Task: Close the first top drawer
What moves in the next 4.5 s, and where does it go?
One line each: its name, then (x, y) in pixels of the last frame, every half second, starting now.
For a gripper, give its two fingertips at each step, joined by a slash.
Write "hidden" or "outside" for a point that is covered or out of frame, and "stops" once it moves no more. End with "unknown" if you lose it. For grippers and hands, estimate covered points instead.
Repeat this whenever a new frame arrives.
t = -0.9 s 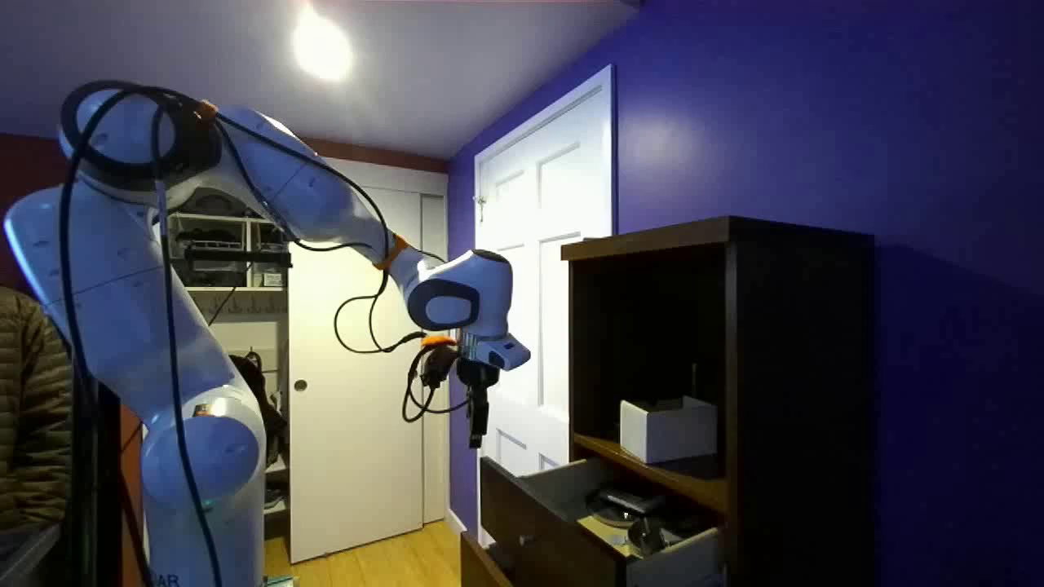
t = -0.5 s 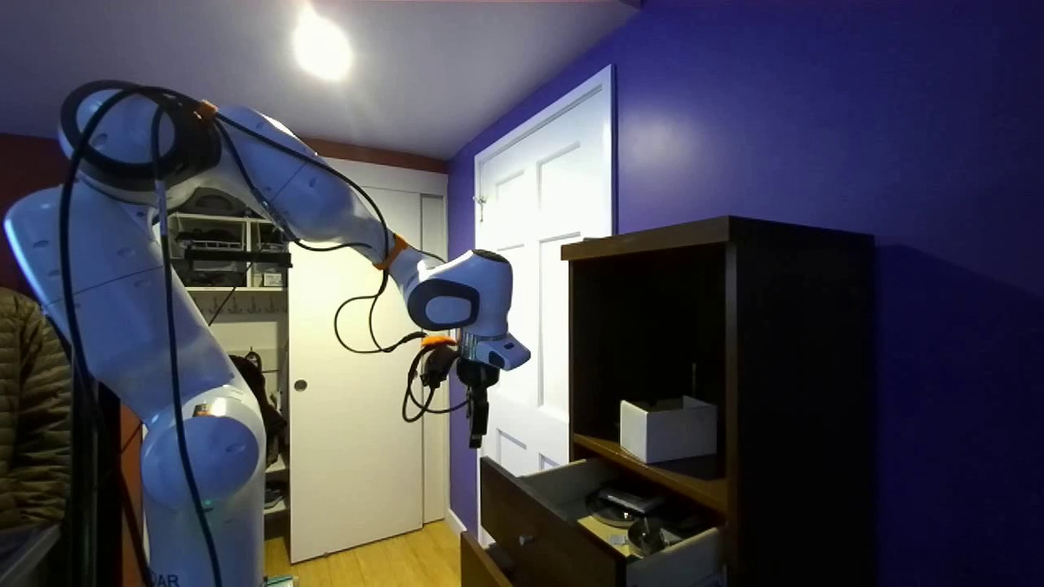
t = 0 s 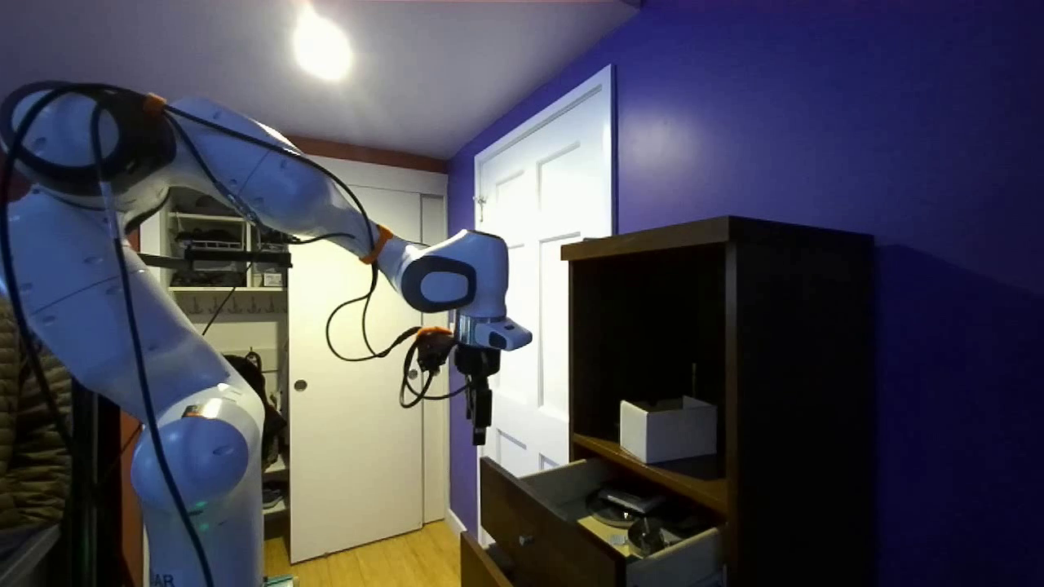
dark wooden drawer with silver knob: (597, 528) (597, 528) (597, 528) (597, 528) (599, 528) (610, 526) (630, 521) (649, 517) (659, 514) (659, 514)
gripper: (479, 443)/(473, 420) (438, 469)/(437, 447) (443, 476)/(440, 453) (474, 504)/(461, 479) (499, 516)/(482, 489) (539, 512)/(518, 486) (584, 495)/(558, 473) (608, 496)/(581, 474) (623, 491)/(596, 469) unknown

